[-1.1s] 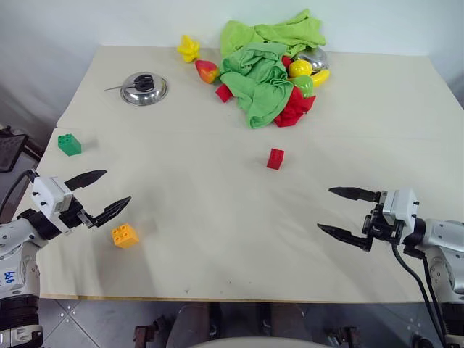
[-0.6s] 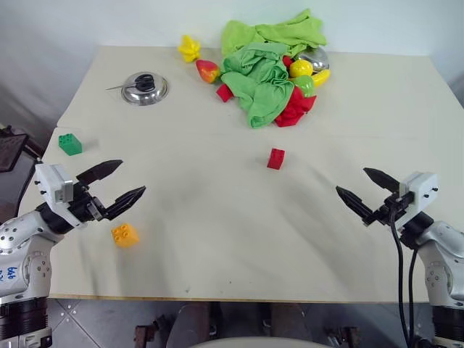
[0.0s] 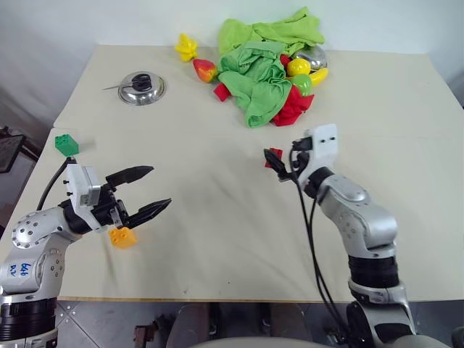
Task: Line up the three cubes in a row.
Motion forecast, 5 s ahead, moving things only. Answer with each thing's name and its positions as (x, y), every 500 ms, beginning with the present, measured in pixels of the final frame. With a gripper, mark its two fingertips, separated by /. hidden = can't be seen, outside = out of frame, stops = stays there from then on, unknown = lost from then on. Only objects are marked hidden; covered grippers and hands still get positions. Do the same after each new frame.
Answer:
red toy brick: (273, 158) (272, 157) (276, 174) (283, 203) (280, 202) (280, 202) (283, 202) stops
green toy brick: (67, 145) (63, 146) (60, 148) (58, 149) (59, 148) (61, 147) (66, 145) (66, 144) (65, 144) (65, 144) (97, 140)
left gripper: (154, 167)/(171, 199) (155, 168)/(173, 200) (157, 172)/(173, 204) (162, 181)/(176, 216) (160, 186)/(173, 224) (107, 181)/(132, 208) (14, 226)/(50, 230) (16, 172)/(47, 170) (34, 137)/(59, 139) (48, 139)/(74, 143) (87, 139)/(104, 144)
right gripper: (293, 142)/(265, 149) (282, 152)/(262, 158) (281, 167)/(272, 182) (283, 193)/(282, 212) (280, 187)/(281, 209) (287, 170)/(290, 207) (288, 178)/(288, 221) (291, 171)/(287, 212) (290, 169)/(282, 208) (289, 165)/(277, 202) (300, 164)/(286, 200)

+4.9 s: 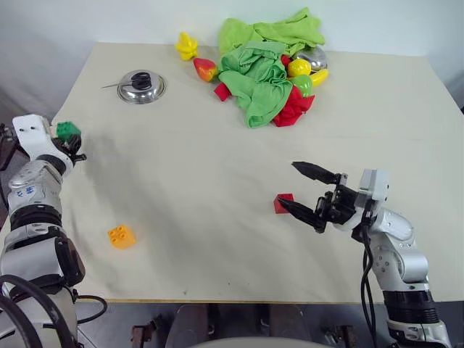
green toy brick: (68, 133) (211, 169) (240, 202) (244, 200) (242, 200) (241, 201) stops
orange toy brick: (122, 237) (124, 235) hidden hidden hidden (120, 234) (120, 234) (116, 237) (158, 211) (194, 194) (194, 194)
left gripper: (56, 133)/(78, 135) (212, 162)/(212, 179) (240, 196)/(239, 212) (244, 188)/(242, 211) (198, 186)/(203, 217) (82, 202)/(107, 228) (50, 253)/(79, 273) (109, 226)/(130, 244) (158, 202)/(169, 220) (199, 186)/(201, 204) (199, 183)/(199, 212)
right gripper: (291, 163)/(278, 199) (334, 170)/(318, 205) (354, 189)/(337, 225) (350, 190)/(334, 226) (326, 195)/(318, 234) (283, 204)/(289, 251) (273, 205)/(282, 253) (290, 207)/(292, 252) (314, 211)/(310, 254) (335, 215)/(325, 255) (337, 210)/(325, 249)

